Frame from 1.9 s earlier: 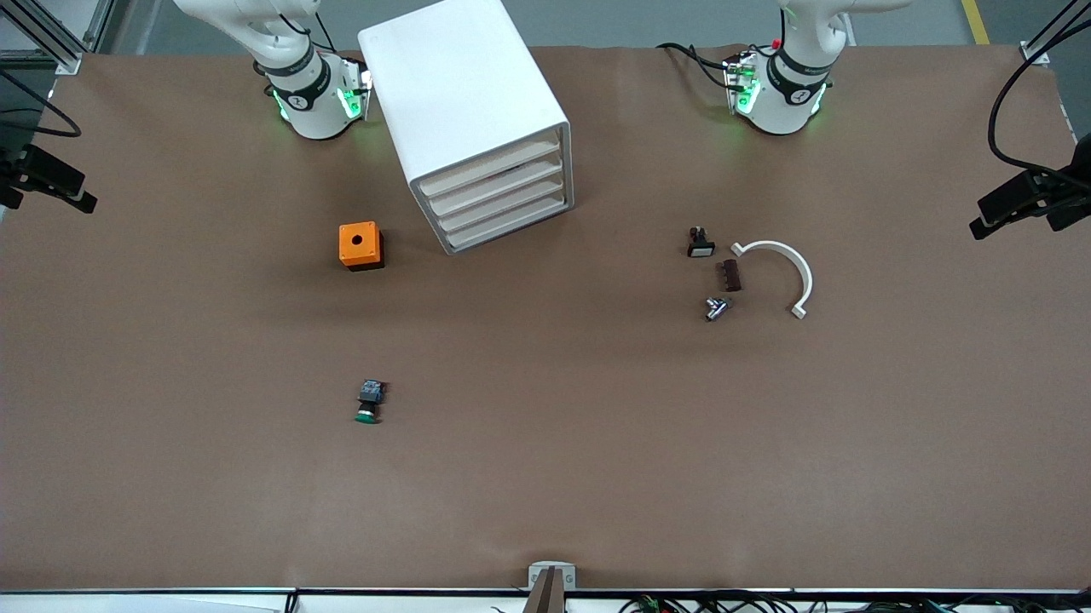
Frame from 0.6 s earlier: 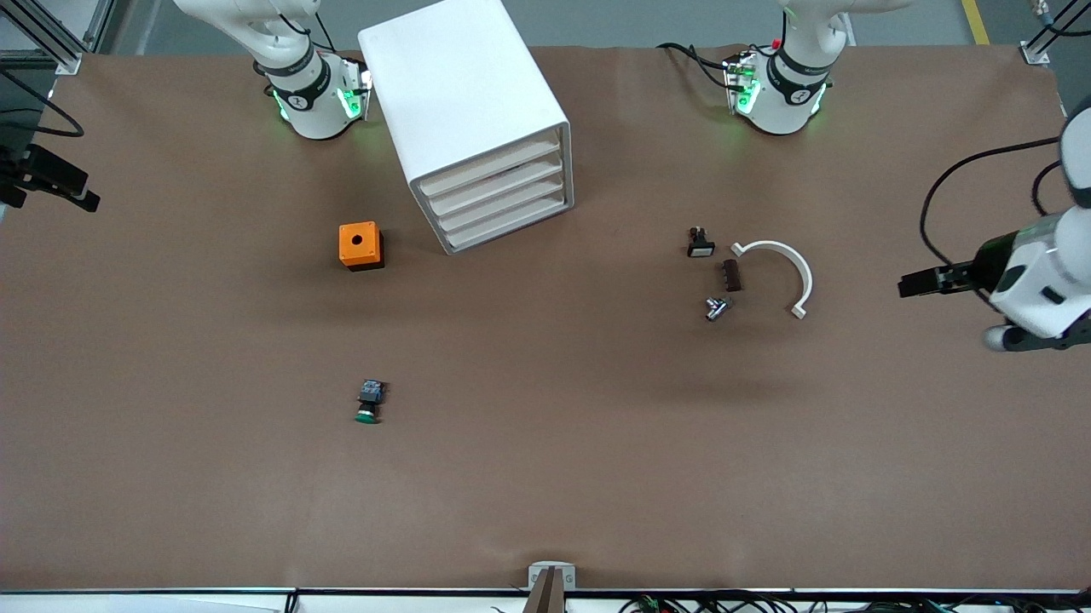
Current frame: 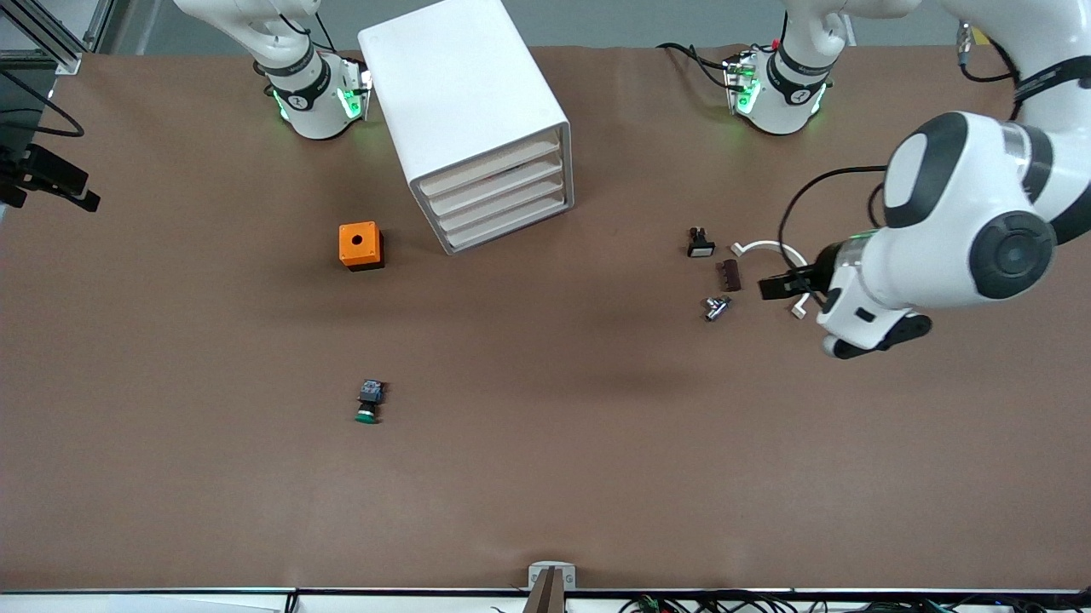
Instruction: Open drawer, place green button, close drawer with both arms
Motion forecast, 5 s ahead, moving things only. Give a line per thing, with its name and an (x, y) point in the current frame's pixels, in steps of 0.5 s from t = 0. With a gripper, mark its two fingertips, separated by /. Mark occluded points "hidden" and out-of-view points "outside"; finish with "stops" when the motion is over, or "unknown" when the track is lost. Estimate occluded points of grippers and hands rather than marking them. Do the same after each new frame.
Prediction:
white drawer: (488, 172) (488, 172) (488, 172) (488, 172) (488, 172) (488, 172) (488, 172) (488, 172) (488, 172) (489, 176) (499, 194)
robot's left gripper: (763, 285)/(817, 268) (652, 287)/(686, 245) (602, 280)/(614, 233) (573, 251)/(575, 216) (557, 239)/(558, 213) (546, 221)/(545, 206) (535, 218)/(534, 203) (524, 202)/(522, 187) (518, 187)/(517, 179) (521, 191)/(521, 188) (537, 218)/(537, 215)
robot's right gripper: (26, 202)/(95, 206) (27, 202)/(96, 205) (27, 201)/(96, 205) (28, 201)/(96, 205) (26, 202)/(95, 205) (75, 243)/(139, 245) (138, 285)/(194, 291) (270, 362)/(319, 369) (330, 381)/(375, 391) (340, 386)/(383, 399) (345, 386)/(386, 399)

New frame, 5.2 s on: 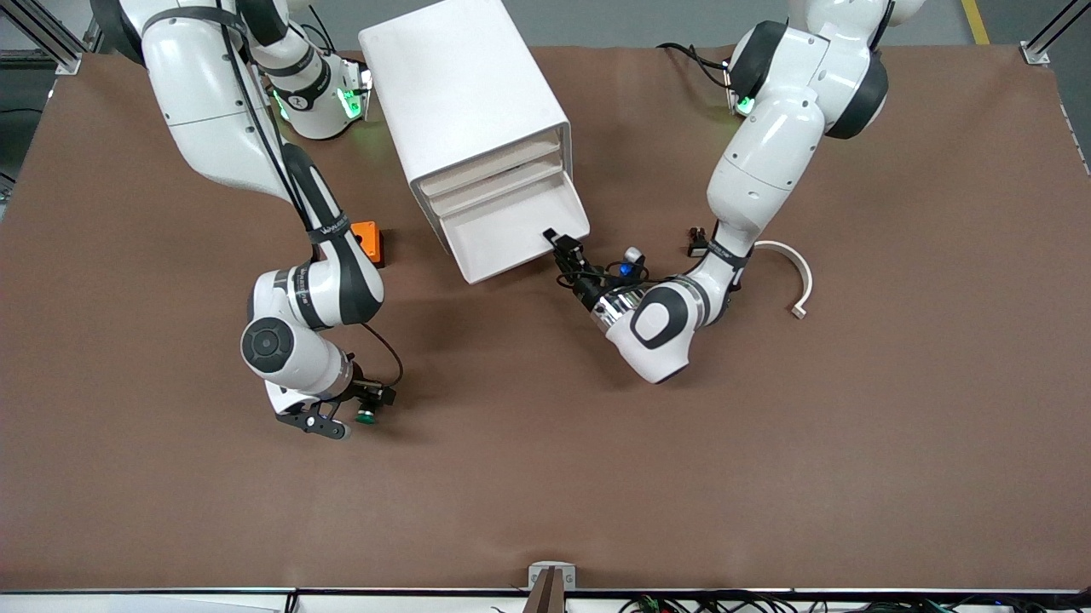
green push button: (370, 402) (370, 402) (367, 396) (422, 341) (470, 298) (506, 267) (537, 240) stops
white drawer: (505, 206) (513, 226) stops
robot's left gripper: (545, 234)/(545, 230) (559, 255)/(559, 250) (561, 281)/(569, 256) (572, 308)/(599, 268) (606, 345)/(638, 309) (625, 367)/(662, 335) (604, 366)/(645, 340) (599, 363)/(642, 338) (595, 364)/(637, 340) (581, 344)/(621, 320) (552, 318)/(593, 298)
robot's right gripper: (348, 387)/(386, 399) (366, 389)/(384, 394) (363, 383)/(381, 389) (411, 324)/(430, 336) (494, 273)/(507, 288) (520, 245)/(531, 261) (545, 224)/(555, 239) (545, 213)/(561, 239) (514, 229)/(543, 264) (365, 275)/(414, 297) (185, 272)/(243, 278)

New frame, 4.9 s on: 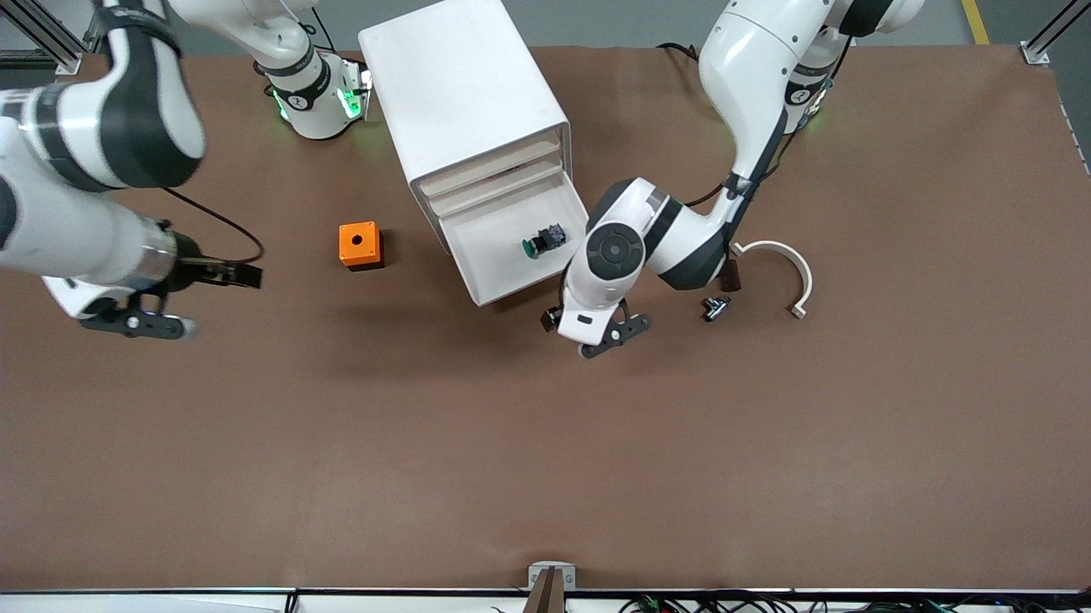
white drawer: (513, 226) (513, 226) (503, 205) (490, 178) stops
robot's left gripper: (557, 323)/(597, 302) (529, 292)/(569, 273) (513, 271)/(553, 253) (496, 241)/(535, 224) (488, 226)/(525, 207) (491, 236)/(528, 215) (550, 302)/(590, 274) (690, 297)/(745, 274) (851, 254)/(916, 241) (909, 252)/(974, 246) (940, 281)/(1006, 273)
robot's right gripper: (203, 275)/(261, 282) (95, 263)/(158, 263) (74, 266)/(141, 266) (46, 256)/(117, 256) (50, 236)/(120, 236) (49, 228)/(117, 230) (36, 227)/(105, 229) (40, 214)/(108, 215) (46, 206)/(114, 207) stops

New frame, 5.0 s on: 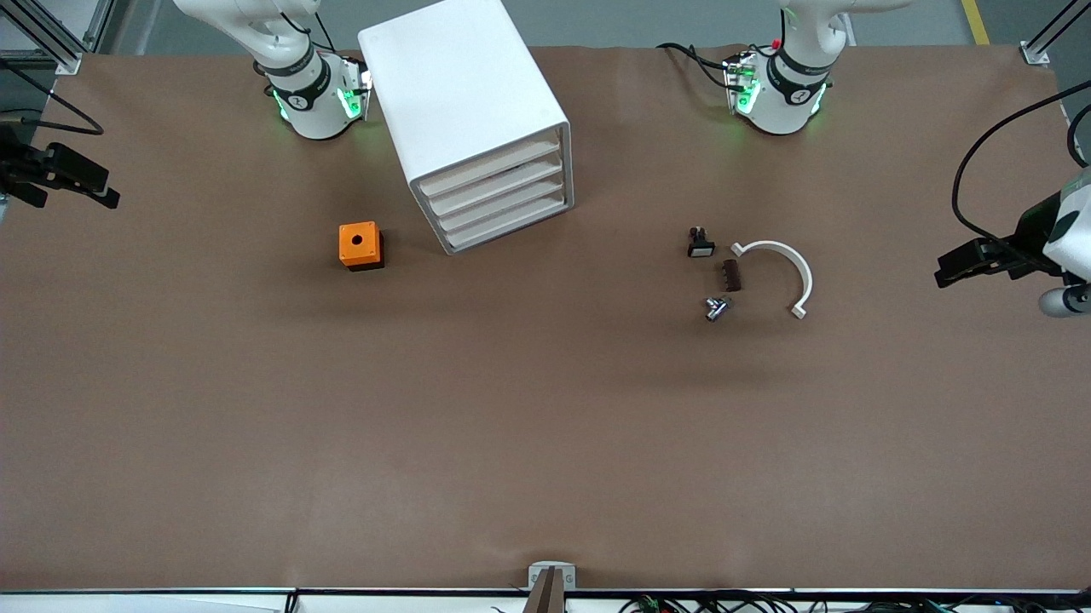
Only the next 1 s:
robot's left gripper: (940, 281)/(1006, 273) (975, 268)/(1045, 259) (971, 266)/(1041, 258)

